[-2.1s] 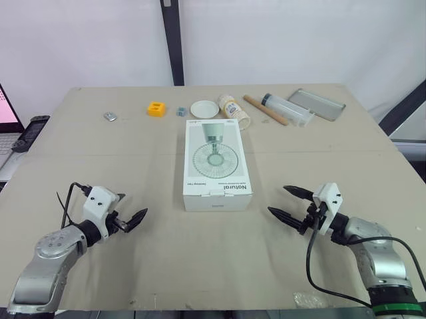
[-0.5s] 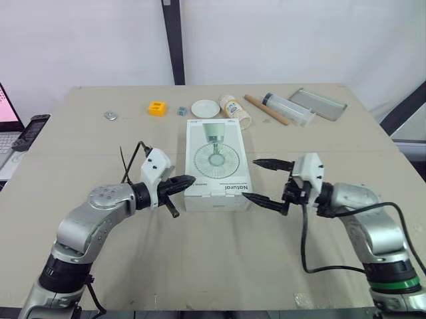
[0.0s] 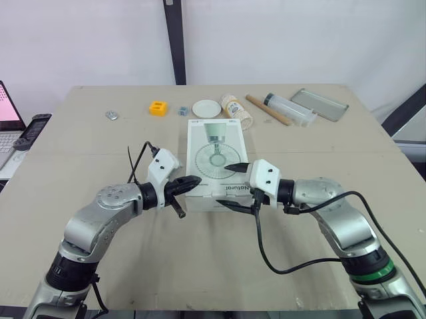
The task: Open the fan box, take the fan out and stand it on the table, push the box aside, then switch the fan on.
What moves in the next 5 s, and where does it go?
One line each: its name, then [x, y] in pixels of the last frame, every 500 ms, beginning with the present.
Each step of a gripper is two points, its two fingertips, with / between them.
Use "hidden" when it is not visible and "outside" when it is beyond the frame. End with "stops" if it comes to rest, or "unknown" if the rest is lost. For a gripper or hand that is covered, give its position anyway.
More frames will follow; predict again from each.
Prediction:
white cardboard fan box: [218, 165] [217, 165] [217, 165] [217, 167] [217, 171] [217, 171] [217, 175] stops
left gripper: [188, 175]/[202, 179] [189, 175]/[202, 179] [191, 176]/[204, 181] [192, 177]/[205, 181] [192, 177]/[204, 181] [192, 177]/[205, 181] [190, 177]/[203, 181] [191, 177]/[204, 181] [193, 178]/[206, 182] [192, 177]/[204, 180] [189, 169]/[196, 170]
right gripper: [224, 167]/[216, 200] [226, 160]/[216, 193] [231, 173]/[225, 206] [238, 195]/[236, 230] [247, 233]/[247, 267] [250, 199]/[238, 224] [244, 211]/[238, 240] [244, 216]/[238, 246] [245, 219]/[241, 250] [245, 219]/[245, 250] [242, 213]/[242, 231]

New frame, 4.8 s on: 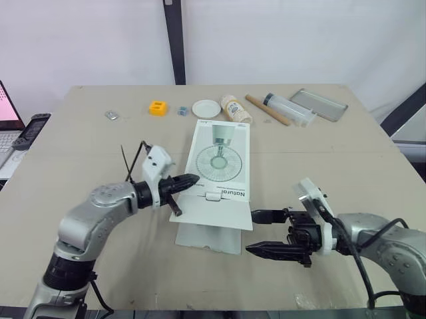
white cardboard fan box: [217, 177] [217, 176] [217, 176] [217, 176] [217, 176] [217, 176] [216, 176] [211, 175] stops
mint green desk fan: hidden [218, 172] [218, 172] [218, 172] [218, 172] [218, 172] [217, 172] [212, 170] stops
left gripper: [190, 175]/[200, 177] [189, 160]/[192, 160] [191, 151]/[195, 151] [200, 167]/[203, 167] [204, 173]/[206, 173] [204, 173]/[206, 173] [203, 172]/[205, 173] [198, 170]/[201, 171] [196, 173]/[200, 174] stops
right gripper: [245, 217]/[245, 248] [237, 201]/[238, 207] [231, 174]/[231, 176] [226, 184]/[225, 186] [229, 204]/[228, 206] [242, 209]/[242, 211] [249, 189]/[249, 191] [242, 188]/[242, 190] [237, 183]/[237, 186] [232, 169]/[232, 171] [215, 175]/[214, 177]

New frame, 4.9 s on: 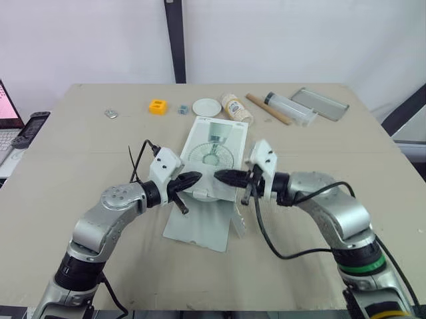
left gripper: [199, 173]/[202, 175] [198, 175]/[202, 177] [197, 196]/[200, 197] [177, 201]/[180, 203] [162, 181]/[166, 182] [173, 175]/[176, 177] [176, 174]/[180, 176] [169, 177]/[172, 179] [158, 181]/[161, 182] [156, 206]/[158, 206] [179, 209]/[181, 207]
right gripper: [214, 173]/[214, 175] [216, 182]/[215, 185] stops

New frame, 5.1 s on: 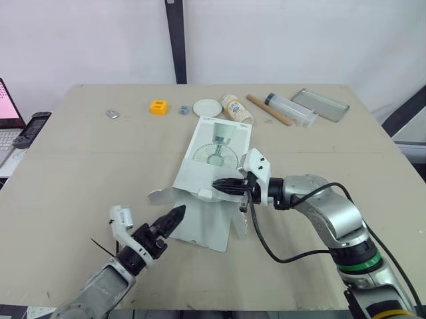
white cardboard fan box: [212, 174] [211, 174] [211, 174] [211, 174] [211, 174] [212, 172] [212, 171] [208, 173] [202, 177] [200, 179] [198, 180]
mint green desk fan: [214, 169] [213, 169] [213, 169] [213, 169] [213, 169] [214, 169] [214, 168] [209, 176] [201, 191] [198, 203] [197, 204]
left gripper: [184, 207]/[186, 205] [200, 205]/[202, 203] [201, 203]/[202, 200] [202, 202]/[203, 198] [203, 200]/[204, 196] [204, 198]/[205, 195] [205, 197]/[206, 193] [200, 207]/[202, 203] [191, 225]/[194, 221] [189, 240]/[192, 236] [171, 235]/[175, 232]
right gripper: [212, 183]/[212, 185] [222, 176]/[221, 179] [222, 177]/[221, 180] [222, 178]/[221, 181] [222, 180]/[221, 182] [221, 180]/[221, 183] [221, 181]/[220, 184] [220, 182]/[219, 185] [217, 183]/[216, 185] stops

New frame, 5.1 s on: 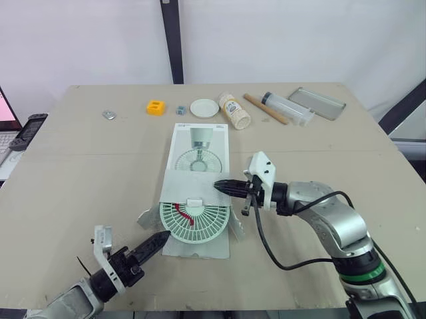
white cardboard fan box: [198, 180] [200, 180] [200, 180] [202, 179] [200, 180] [200, 181] [199, 181] [198, 181] [199, 181] [203, 182] [207, 184]
mint green desk fan: [196, 204] [199, 204] [200, 203] [202, 205] [199, 224] [199, 232] [199, 240] [198, 249] [198, 249] [195, 252] [193, 253]
left gripper: [167, 235]/[171, 231] [179, 235]/[184, 230] [190, 229]/[195, 222] [195, 233]/[199, 229] [191, 256]/[195, 252] [179, 263]/[185, 265] [167, 269]/[176, 279] [154, 276]/[166, 292] [121, 220]/[136, 242] [129, 175]/[145, 209] [159, 181]/[169, 219]
right gripper: [214, 183]/[213, 186] [214, 183]/[213, 186] [214, 183]/[213, 186] [214, 183]/[213, 185] [213, 183]/[212, 185] [215, 176]/[212, 185] [218, 169]/[212, 185] [220, 162]/[212, 185] [222, 165]/[214, 193] [229, 165]/[224, 196] [235, 169]/[233, 203]

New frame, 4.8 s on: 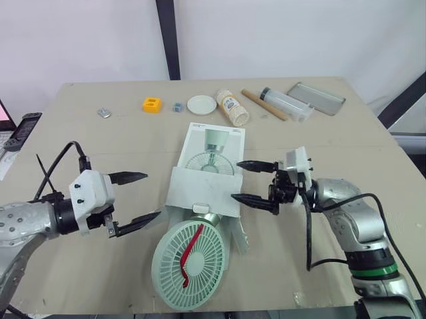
white cardboard fan box: [207, 184] [207, 184] [207, 184] [207, 184] [207, 184] [207, 184] [207, 184] [207, 184] [209, 184] [210, 167] [221, 161]
mint green desk fan: [193, 253] [193, 253] [192, 251] [180, 245] [176, 243] [176, 243] [176, 243] [176, 243] [178, 239] [184, 208] [192, 179]
left gripper: [148, 175]/[162, 211] [174, 189]/[181, 231] [186, 238]/[187, 241] [173, 242]/[175, 245] [148, 222]/[148, 214] [131, 230]/[134, 210] [141, 248]/[149, 227] [153, 249]/[161, 229] [160, 243]/[167, 225] [166, 214]/[173, 194] [175, 193]/[169, 167]
right gripper: [236, 164]/[230, 195] [234, 175]/[237, 214] [226, 191]/[230, 231] [228, 190]/[232, 231] [228, 191]/[234, 233] [228, 195]/[234, 238] [229, 198]/[235, 240] [230, 196]/[236, 238] [230, 189]/[234, 231] [231, 180]/[232, 219] [231, 174]/[229, 211]

